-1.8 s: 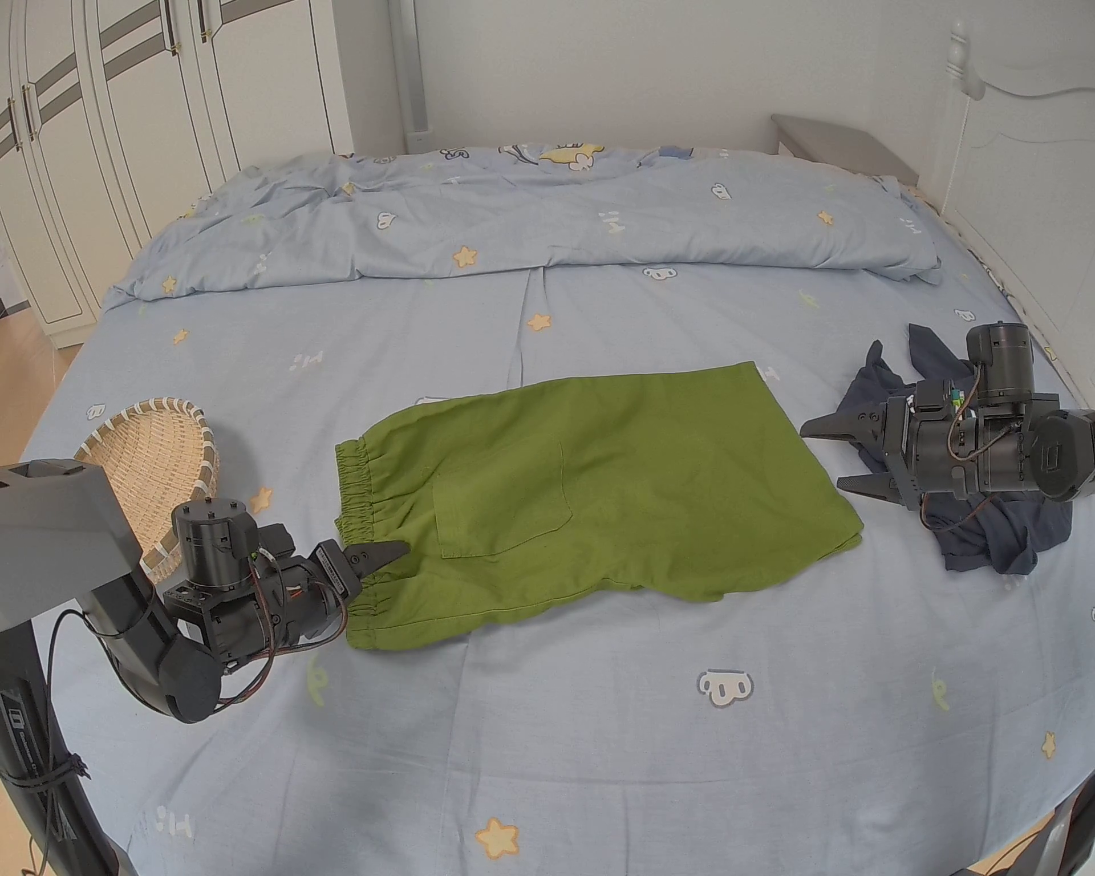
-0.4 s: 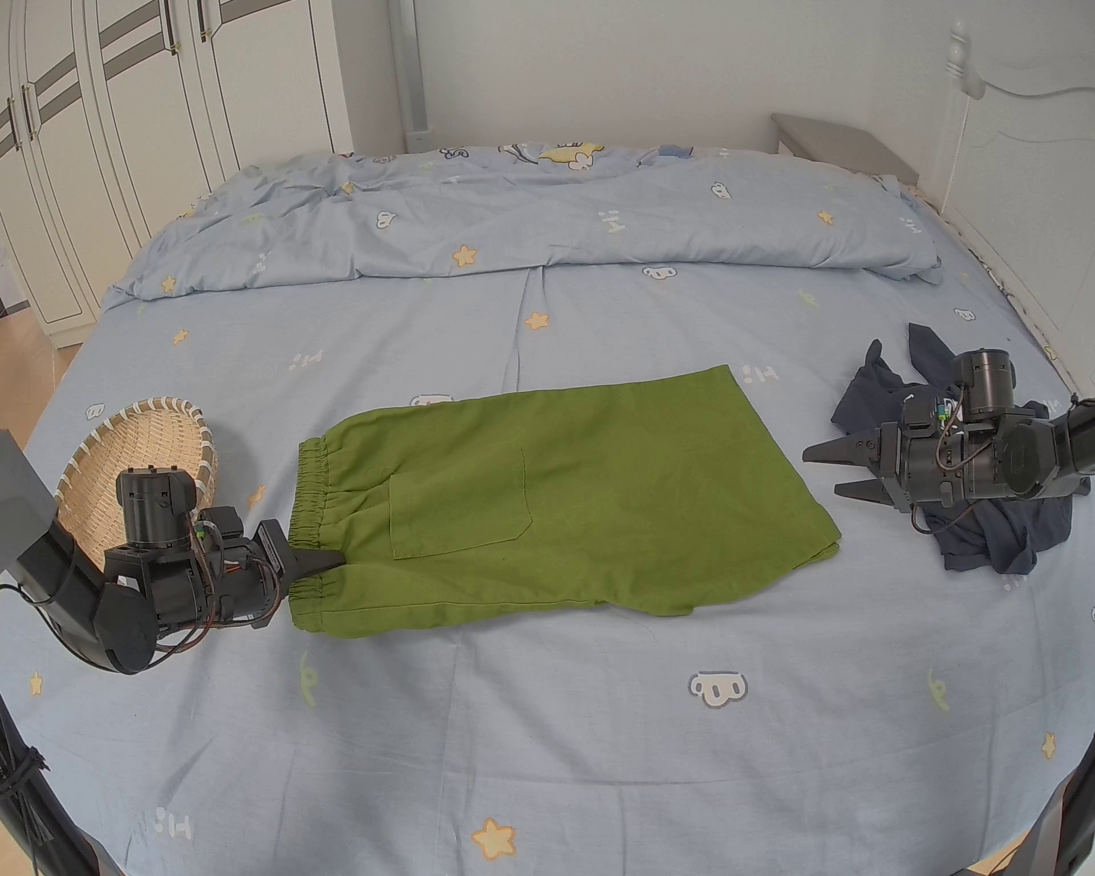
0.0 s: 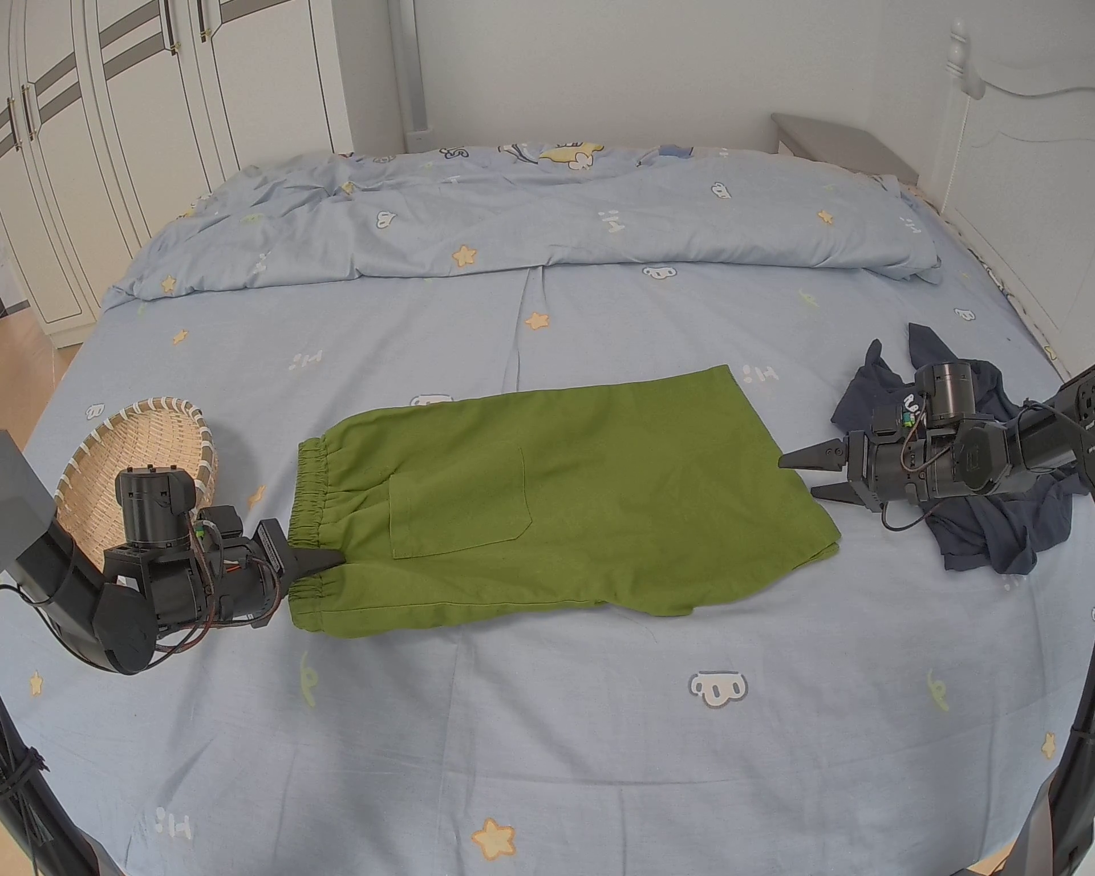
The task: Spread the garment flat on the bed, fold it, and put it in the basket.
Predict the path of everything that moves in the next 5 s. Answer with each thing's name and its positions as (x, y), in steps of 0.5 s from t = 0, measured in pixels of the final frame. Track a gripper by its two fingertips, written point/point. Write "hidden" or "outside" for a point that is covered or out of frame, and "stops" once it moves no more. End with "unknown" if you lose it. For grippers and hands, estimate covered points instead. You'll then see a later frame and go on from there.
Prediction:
green shorts: (558, 505) (558, 505) (558, 505) (561, 509) (579, 540) (612, 588) (635, 623) (631, 628) (606, 636) (580, 643) (541, 644)
robot's left gripper: (329, 556)/(334, 549) (331, 557)/(335, 551) (331, 558)/(336, 551) (330, 557)/(335, 550) (333, 575)/(338, 568) (364, 611)/(370, 605) (373, 647)/(380, 642) (369, 649)/(376, 643) (369, 653)/(376, 648) (334, 663)/(341, 658) (266, 631)/(272, 626)
robot's right gripper: (775, 472)/(806, 500) (751, 494)/(777, 525) (754, 502)/(770, 522) (769, 525)/(770, 527) (815, 569)/(816, 571) (851, 627)/(853, 629) (886, 656)/(887, 658) (884, 668)/(885, 669) (874, 675)/(881, 681) (871, 657)/(891, 675) (870, 659)/(889, 675)

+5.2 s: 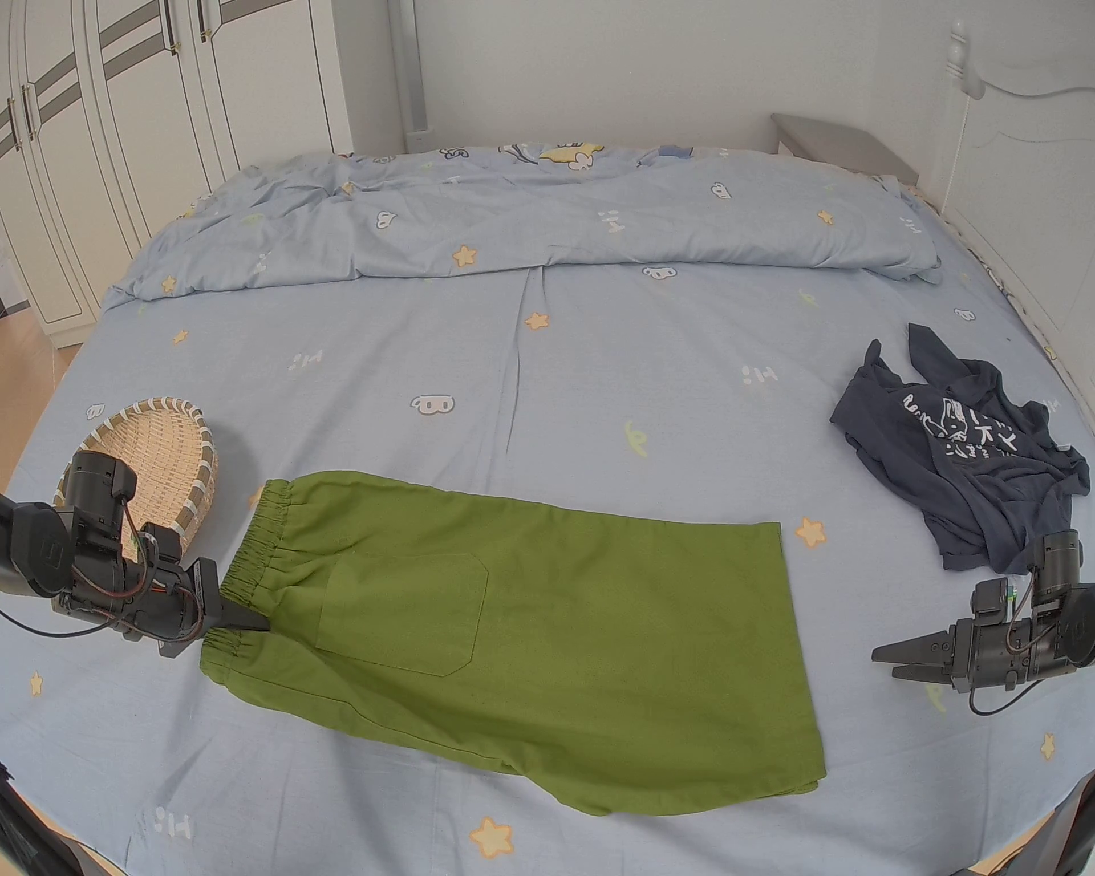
green shorts: (525, 643) (503, 635) (526, 632) (550, 630) (582, 634) (613, 638) (635, 642) (645, 647) (650, 659) stops
robot's left gripper: (253, 620)/(260, 615) (234, 596)/(240, 592) (265, 550)/(272, 546) (376, 503)/(387, 500) (539, 506)/(555, 503) (639, 548)/(655, 548) (680, 577)/(696, 576) (719, 604)/(736, 604) (692, 600)/(821, 587) (631, 572)/(756, 546) (453, 598)/(532, 593)
robot's right gripper: (869, 661)/(889, 676) (868, 663)/(887, 679) (862, 665)/(881, 677) (860, 667)/(879, 677) (859, 667)/(878, 677) (859, 667)/(878, 677) (858, 667)/(878, 677) (858, 667)/(878, 678) (858, 665)/(878, 675) (859, 666)/(878, 675) (876, 620)/(889, 624)

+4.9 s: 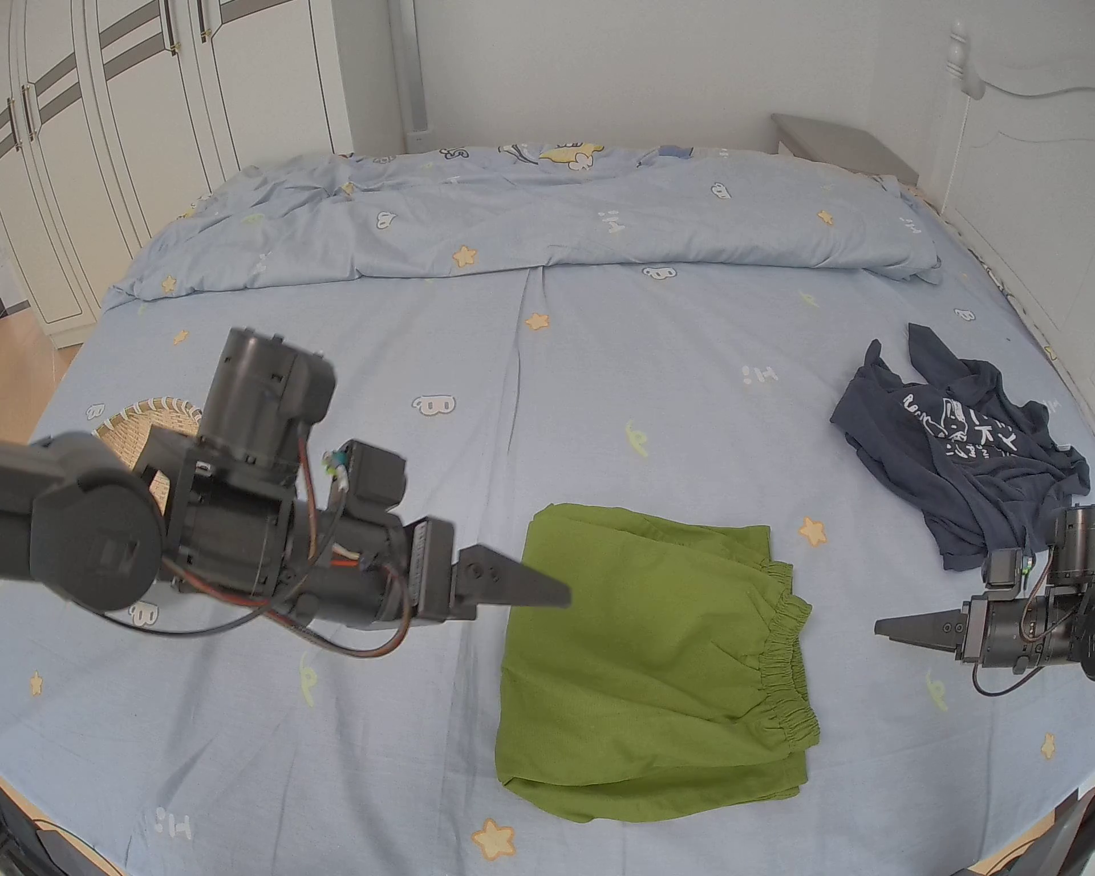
green shorts: (650, 662) (650, 662) (650, 662) (653, 662) (648, 666) (588, 671) (461, 666) (425, 656) (410, 644) stops
robot's left gripper: (474, 599)/(563, 583) (443, 572)/(512, 566) (502, 624)/(566, 598) (562, 652)/(626, 632) (588, 656)/(595, 655) (502, 700)/(509, 699) (353, 627)/(359, 625) (339, 601)/(345, 599) (337, 590)/(343, 588) stops
robot's right gripper: (872, 633)/(885, 639) (892, 584)/(899, 584) (894, 584)/(899, 580) (894, 586)/(898, 582) (894, 587)/(898, 583) (892, 595)/(893, 585) (898, 608)/(894, 588) stops

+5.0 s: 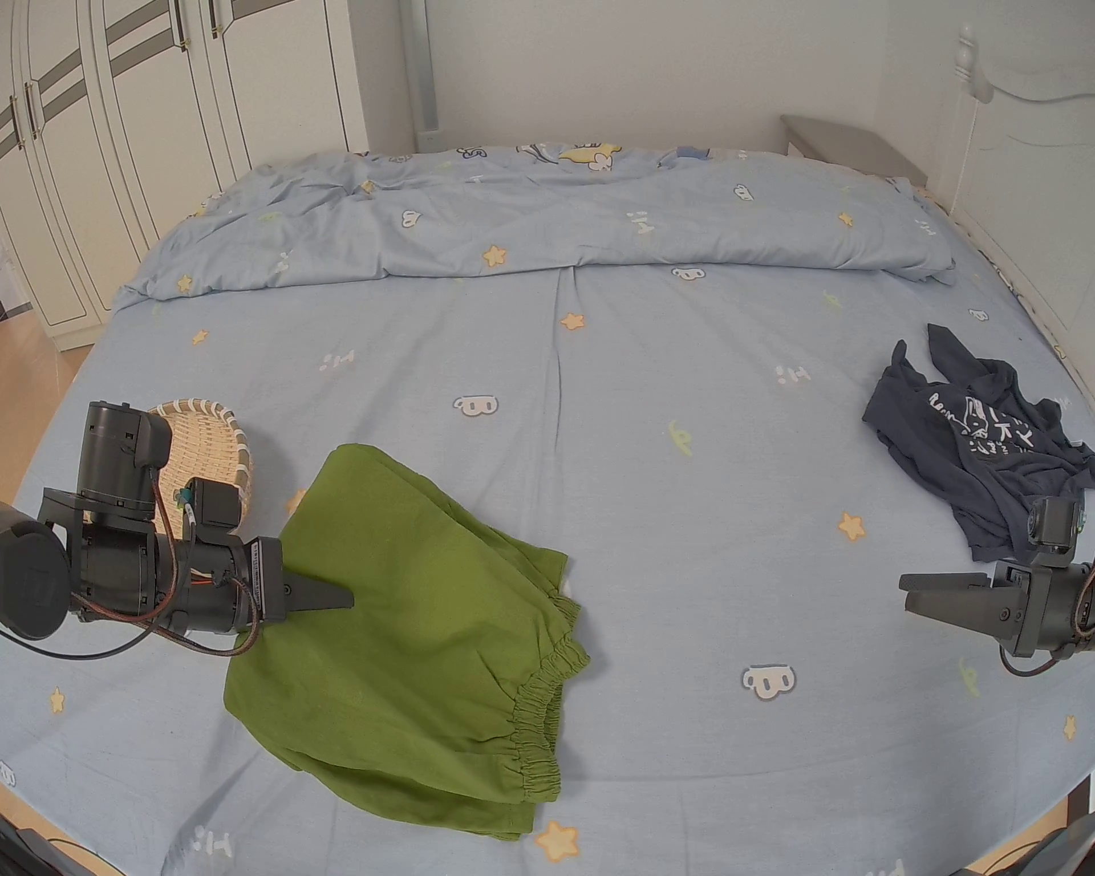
green shorts: (409, 643) (421, 652) (421, 642) (414, 626) (412, 626) (418, 630) (426, 648) (439, 657) (427, 599) (409, 497) (407, 443)
robot's left gripper: (338, 589)/(345, 587) (355, 606)/(361, 604) (355, 607)/(362, 606) (355, 604)/(361, 603) (354, 602)/(361, 600) (355, 602)/(361, 600) (357, 605)/(364, 603) (380, 613)/(388, 612) (400, 529)/(409, 529) (412, 416)/(421, 414) (408, 338)/(417, 333)

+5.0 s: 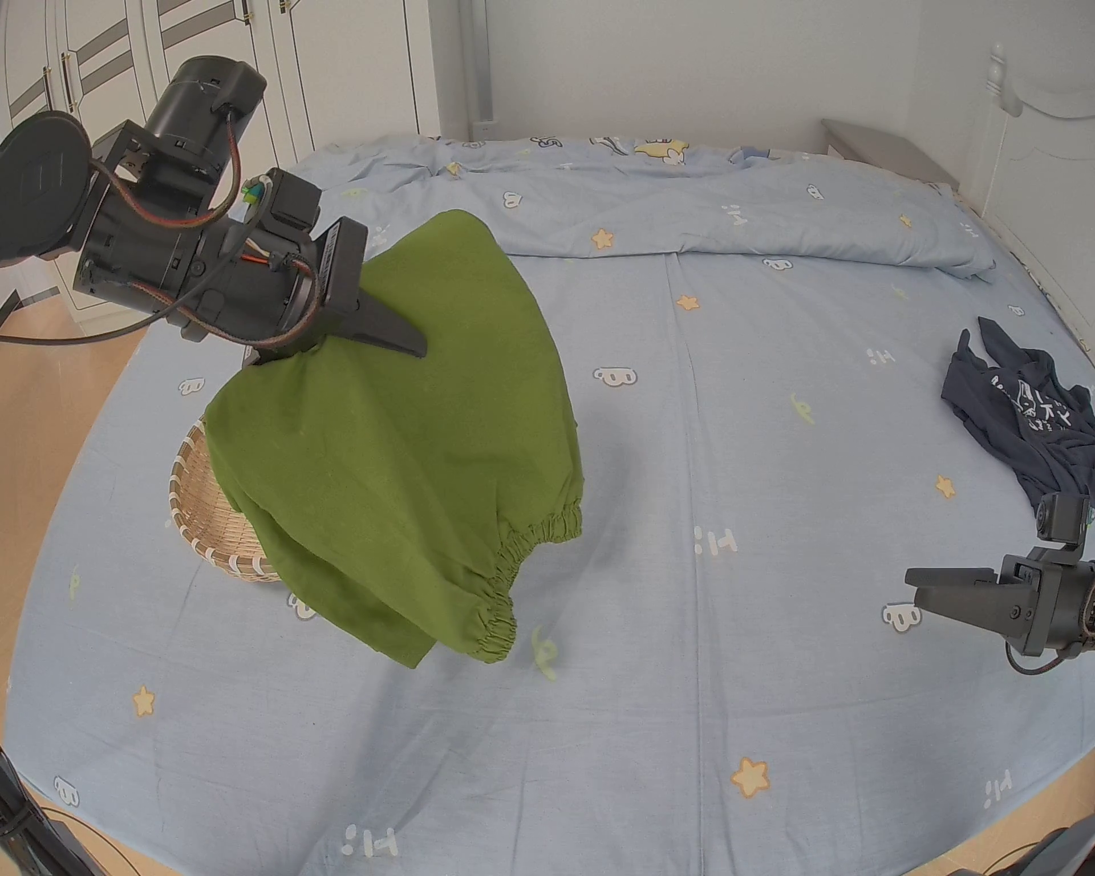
green shorts: (407, 443) (364, 450) (352, 375) (334, 389) (315, 403) (296, 418) (291, 448) (291, 450) (294, 456) stops
robot's left gripper: (408, 338)/(417, 333) (368, 350)/(376, 346) (346, 269)/(354, 265) (316, 250)/(323, 245) (295, 266)/(302, 261) (268, 301)/(273, 296) (236, 335)/(241, 331) (227, 353)/(231, 349) (227, 380)/(230, 376) (208, 403)/(245, 367) (180, 377)/(223, 337)
robot's right gripper: (909, 602)/(900, 582) (908, 604)/(899, 583) (908, 605)/(899, 584) (907, 606)/(899, 586) (906, 608)/(898, 587) (904, 614)/(896, 592) (904, 621)/(896, 596) stops

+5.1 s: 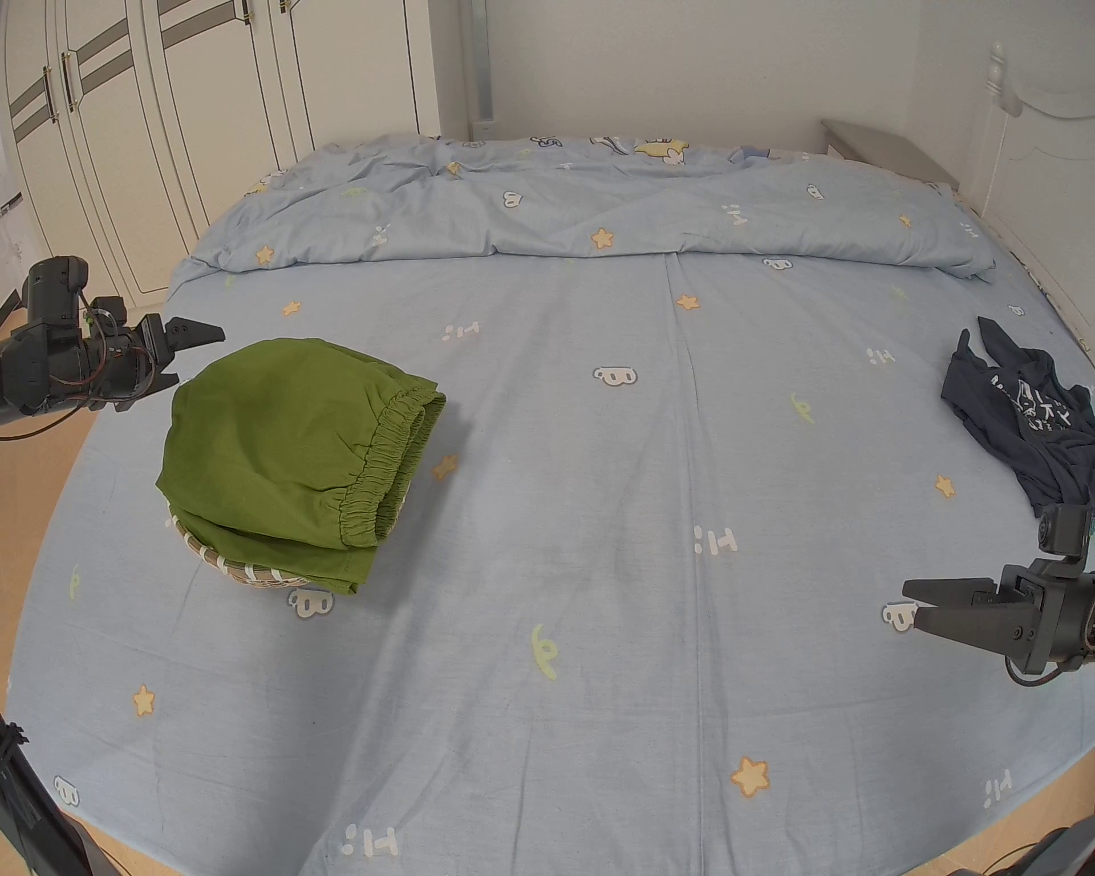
robot's left gripper: (173, 370)/(216, 330) (186, 354)/(231, 311) (228, 415)/(273, 381) (240, 433)/(284, 397) (201, 359)/(247, 312) (222, 529)/(257, 516) (176, 728)/(208, 818) (57, 736)/(135, 795) (27, 727)/(100, 756) (47, 734)/(122, 774) (47, 734)/(122, 774)
robot's right gripper: (908, 623)/(897, 594) (909, 621)/(898, 593) (910, 618)/(899, 591) (910, 619)/(899, 591) (911, 619)/(900, 591) (911, 712)/(906, 653) (928, 848)/(937, 764) (976, 786)/(1028, 723) (1026, 729)/(1082, 700) (1030, 732)/(1085, 697) (1035, 729)/(1089, 695)

